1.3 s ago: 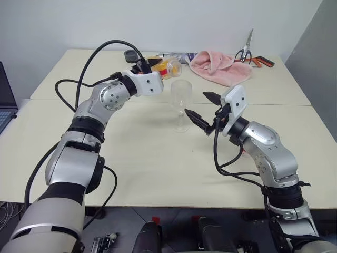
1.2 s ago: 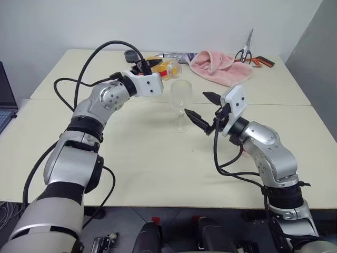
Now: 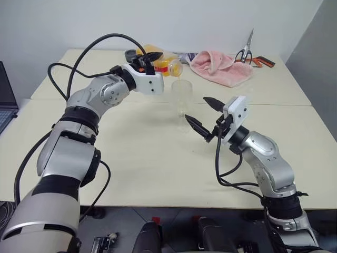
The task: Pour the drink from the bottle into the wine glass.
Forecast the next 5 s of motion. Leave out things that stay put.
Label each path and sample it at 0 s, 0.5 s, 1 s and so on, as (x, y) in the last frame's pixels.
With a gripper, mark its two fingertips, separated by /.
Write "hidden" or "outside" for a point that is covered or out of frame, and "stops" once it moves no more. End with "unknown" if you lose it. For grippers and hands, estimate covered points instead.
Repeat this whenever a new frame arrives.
clear plastic bottle of orange drink: (157, 61) (157, 60) (157, 57) (156, 56) (154, 52) (153, 51) (155, 48) (157, 48) (153, 46) (117, 83) (100, 106)
left gripper: (163, 53)/(156, 72) (163, 52)/(155, 71) (163, 49)/(155, 69) (164, 47)/(154, 67) (161, 44)/(152, 63) (160, 43)/(150, 62) (160, 40)/(151, 59) (161, 38)/(154, 57) (147, 41)/(159, 53) (104, 80)/(123, 83) (85, 102)/(105, 103)
right gripper: (203, 98)/(185, 115) (213, 98)/(194, 115) (215, 101)/(196, 119) (215, 102)/(196, 120) (215, 102)/(196, 120) (215, 102)/(196, 120) (214, 103)/(195, 121) (214, 103)/(195, 121) (211, 102)/(193, 121) (193, 116)/(180, 138) (179, 121)/(168, 145)

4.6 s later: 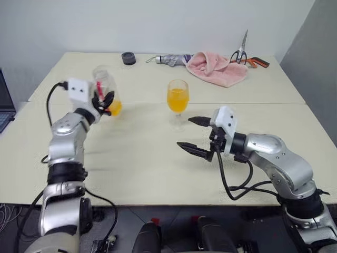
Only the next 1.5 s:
clear plastic bottle of orange drink: (108, 93) (99, 107) stops
left gripper: (94, 90)/(114, 91) (84, 103)/(106, 104) (80, 110)/(109, 112) (81, 124)/(106, 125)
right gripper: (188, 120)/(176, 143) (178, 121)/(168, 145) (181, 122)/(170, 145) (196, 129)/(182, 148)

